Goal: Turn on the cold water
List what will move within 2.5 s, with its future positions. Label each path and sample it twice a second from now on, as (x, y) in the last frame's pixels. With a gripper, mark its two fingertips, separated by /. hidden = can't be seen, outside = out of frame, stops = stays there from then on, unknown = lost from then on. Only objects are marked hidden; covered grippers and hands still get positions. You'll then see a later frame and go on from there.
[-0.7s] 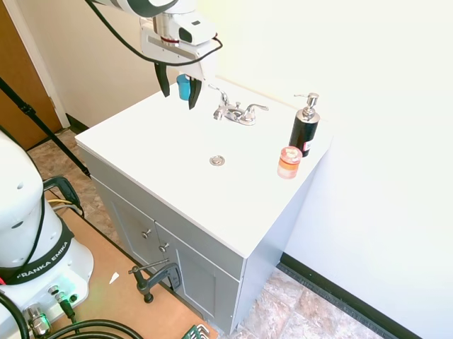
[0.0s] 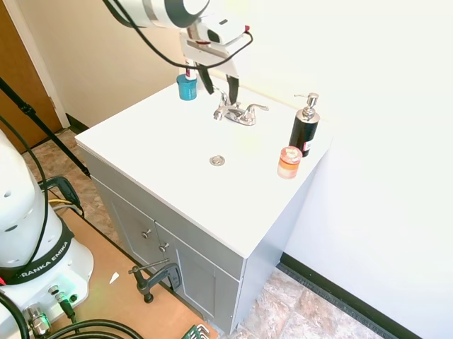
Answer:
white robot gripper with black fingers: (212, 94)/(233, 105) (252, 95)/(273, 101) (263, 100)/(283, 105) (263, 105)/(283, 109) (258, 109)/(280, 112) (251, 110)/(273, 113)

